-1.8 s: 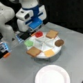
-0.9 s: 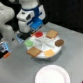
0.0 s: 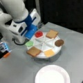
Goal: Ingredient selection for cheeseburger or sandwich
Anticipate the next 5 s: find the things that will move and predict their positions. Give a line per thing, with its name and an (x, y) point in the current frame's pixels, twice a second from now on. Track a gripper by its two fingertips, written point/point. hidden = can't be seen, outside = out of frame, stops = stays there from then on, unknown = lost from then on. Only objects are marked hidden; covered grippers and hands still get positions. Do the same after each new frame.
gripper: (29, 40)/(36, 30) (27, 45)/(33, 34) (27, 48)/(33, 36) (26, 52)/(31, 40) (26, 53)/(31, 42) (27, 54)/(31, 43) (28, 57)/(32, 46) (30, 58)/(34, 48) (31, 58)/(34, 48) stops

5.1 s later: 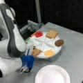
brown bread slice: (34, 52) (34, 52) (34, 52) (34, 52) (34, 51) (34, 51) (34, 51) (33, 49) (33, 45) (36, 41) (39, 42)
gripper: (32, 58)/(34, 48) (32, 57)/(35, 48) (33, 57)/(35, 48) (33, 56)/(35, 48) (33, 53)/(34, 51) (34, 53)/(34, 51) (33, 53)/(34, 51) (32, 51)/(33, 50) (32, 47)/(32, 45) (35, 42)/(36, 41) (38, 44)/(39, 42)

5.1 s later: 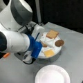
brown bread slice: (39, 43) (41, 49) (44, 57) (45, 63) (46, 68) (48, 72) (50, 75) (51, 76) (52, 76) (52, 78) (53, 78)
gripper: (39, 45)/(40, 43) (41, 50)/(42, 49) (44, 58)/(45, 56) (45, 63)/(46, 62) (46, 68)/(47, 67) (47, 73)/(48, 71) (50, 76)/(51, 75) (51, 76)/(51, 75) (52, 77)/(52, 75) (52, 78)/(52, 77) (52, 79)/(53, 77)

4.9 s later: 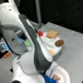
brown bread slice: (53, 78) (54, 79) (55, 79) stops
gripper: (52, 78)/(53, 77) (52, 79)/(53, 77) (51, 82)/(54, 73) outside/(54, 72) outside/(53, 75) (49, 77)/(57, 65) (46, 60)/(53, 50) (43, 50)/(50, 40) (48, 41)/(56, 34) (48, 42)/(55, 35) (46, 41)/(53, 35)

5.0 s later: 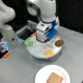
gripper: (46, 41)/(53, 35) (45, 41)/(52, 35) (44, 42)/(50, 36) (42, 43)/(47, 37) (40, 44)/(46, 38) (41, 46)/(47, 39) (41, 46)/(47, 40) (42, 47)/(47, 41) (42, 47)/(47, 41) (42, 47)/(47, 40) (42, 47)/(46, 40)

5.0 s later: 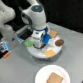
green lettuce leaf: (29, 44) (29, 45) (29, 46) (29, 46) (29, 47) (30, 49) (31, 50) stops
red tomato slice: hidden hidden hidden (36, 36) (35, 37) (33, 37) (32, 39) stops
brown bread slice: (52, 34) (51, 33) (50, 33) (49, 33) (47, 33) (45, 32) (42, 32) stops
brown burger patty: (60, 43) (59, 41) (59, 41) (59, 40) (58, 39) (58, 38) (56, 37) stops
yellow cheese slice: (50, 53) (51, 52) (52, 52) (53, 51) (55, 51) (56, 49) (57, 48) stops
gripper: (42, 47)/(46, 40) (42, 47)/(46, 40) (43, 47)/(45, 40) (43, 47)/(45, 40) (44, 47)/(45, 40) (44, 47)/(44, 39) (44, 48)/(43, 40) stops

